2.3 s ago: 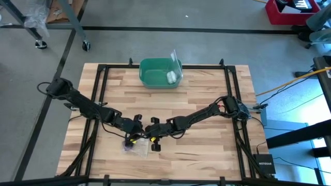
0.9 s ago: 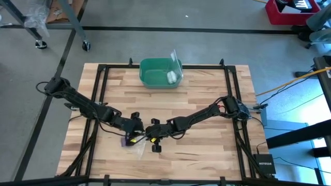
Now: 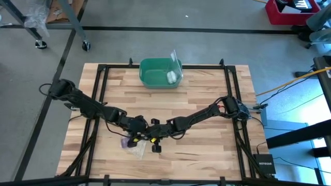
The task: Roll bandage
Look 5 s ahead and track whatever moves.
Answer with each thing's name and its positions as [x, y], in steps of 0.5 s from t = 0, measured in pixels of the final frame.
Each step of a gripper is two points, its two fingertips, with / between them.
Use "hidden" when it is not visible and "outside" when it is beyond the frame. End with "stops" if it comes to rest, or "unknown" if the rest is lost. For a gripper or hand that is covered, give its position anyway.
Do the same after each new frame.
clear zip bag with purple bandage: [134, 147] [134, 146] [135, 143] [139, 135] [149, 132] [150, 130] [149, 129] [149, 129] [150, 130] stops
robot's left gripper: [146, 135]/[145, 139] [145, 137]/[145, 137] [145, 137]/[145, 137] [150, 126]/[150, 126] [153, 124]/[153, 124] [152, 123]/[152, 123] [152, 124]/[152, 124] [152, 124]/[152, 124] [152, 118]/[152, 118] [152, 120]/[152, 122] [156, 122]/[154, 128]
robot's right gripper: [146, 139]/[146, 138] [145, 138]/[145, 137] [149, 141]/[150, 134] [160, 131]/[159, 125] [156, 126]/[156, 120] [154, 127]/[154, 121] [153, 125]/[154, 118] [153, 122]/[153, 121] [154, 125]/[154, 124] [156, 127]/[156, 126] [156, 127]/[156, 126]

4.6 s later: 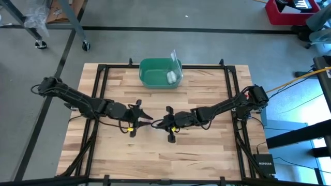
clear zip bag with purple bandage: [151, 130] [152, 132] [153, 133] [153, 132] [153, 133] [154, 135] [154, 136] stops
robot's left gripper: [153, 120]/[152, 123] [156, 123]/[155, 128] [156, 125]/[156, 125] [156, 125]/[156, 125] [156, 121]/[156, 121] [156, 120]/[156, 120] [157, 128]/[156, 133] [158, 130]/[158, 130] stops
robot's right gripper: [156, 127]/[156, 126] [156, 127]/[156, 126] [156, 127]/[156, 126] [156, 127]/[156, 126] [155, 126]/[155, 125] [158, 132]/[158, 131] [158, 132]/[158, 131] [158, 133]/[158, 130] [165, 130]/[165, 125] [162, 132]/[163, 128] [161, 131]/[161, 128]

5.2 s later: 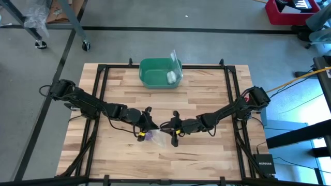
clear zip bag with purple bandage: [156, 137] [155, 136] [154, 136] [153, 135] [153, 136] [153, 136] [153, 136] [153, 136] [152, 138] [152, 139] [150, 140]
robot's right gripper: [160, 130]/[160, 128] [161, 130]/[161, 129] [161, 134]/[161, 134] [162, 131]/[163, 127] [160, 133]/[160, 129] [160, 132]/[161, 129] [158, 131]/[159, 128] [158, 131]/[158, 130] [159, 135]/[159, 134] [158, 136]/[158, 135] [157, 136]/[157, 135]

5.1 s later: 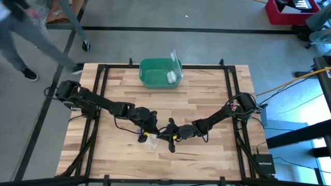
clear zip bag with purple bandage: [149, 140] [151, 140] [153, 140] [152, 143] [152, 143] [152, 144] [157, 141] [159, 136] stops
robot's left gripper: [159, 134]/[159, 135] [163, 125]/[163, 125] [160, 127]/[160, 128] [157, 136]/[155, 140] [158, 134]/[156, 139] [159, 135]/[159, 135] [159, 135]/[159, 135] [162, 128]/[162, 128] [163, 128]/[163, 128] [163, 128]/[163, 128] [165, 126]/[165, 126]
robot's right gripper: [157, 136]/[157, 135] [157, 135]/[157, 134] [157, 138]/[157, 136] [155, 139]/[155, 138] [155, 139]/[155, 138] [155, 140]/[155, 138] [169, 138]/[169, 131] [169, 135]/[169, 130] [166, 132]/[167, 127] [166, 130]/[166, 129] [166, 131]/[166, 130]

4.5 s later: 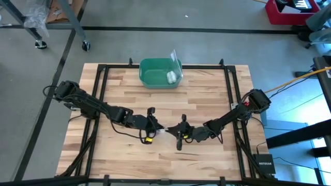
clear zip bag with purple bandage: [159, 136] [160, 136] [160, 141] [158, 142] [158, 143] [158, 143] [154, 138] [155, 138] [157, 143] stops
robot's left gripper: [163, 128]/[163, 128] [165, 126]/[165, 126] [166, 125]/[166, 125] [163, 133]/[162, 135] [165, 132]/[164, 136] [166, 134]/[165, 136] [166, 127]/[166, 127] [164, 120]/[164, 120] [162, 117]/[162, 117] [163, 132]/[163, 137] [166, 134]/[165, 137]
robot's right gripper: [166, 130]/[166, 129] [166, 131]/[166, 130] [164, 137]/[164, 136] [164, 137]/[164, 136] [164, 137]/[164, 136] [164, 137]/[164, 136] [164, 135]/[164, 134] [164, 135]/[164, 135] [165, 140]/[166, 139] stops

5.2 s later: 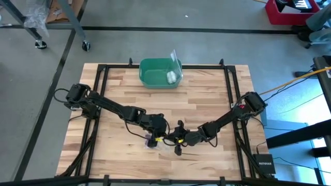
clear zip bag with purple bandage: [156, 143] [157, 143] [157, 143] [152, 137] [153, 130] [156, 125] [160, 122] [163, 119] [167, 117] [165, 119] [164, 116]
robot's left gripper: [166, 135]/[166, 136] [166, 135]/[166, 135] [167, 135]/[167, 135] [165, 130]/[165, 130] [163, 123]/[163, 123] [161, 117]/[161, 117] [162, 113]/[162, 113] [162, 108]/[162, 108] [161, 109]/[161, 109] [162, 109]/[162, 109] [159, 107]/[159, 107]
robot's right gripper: [165, 139]/[165, 138] [166, 141]/[167, 136] [166, 138]/[166, 137] [166, 138]/[166, 137] [167, 139]/[167, 139] [168, 139]/[168, 137] [179, 135]/[180, 128] [172, 125]/[174, 118] [172, 121]/[174, 114] [171, 123]/[172, 115] [176, 123]/[179, 113]

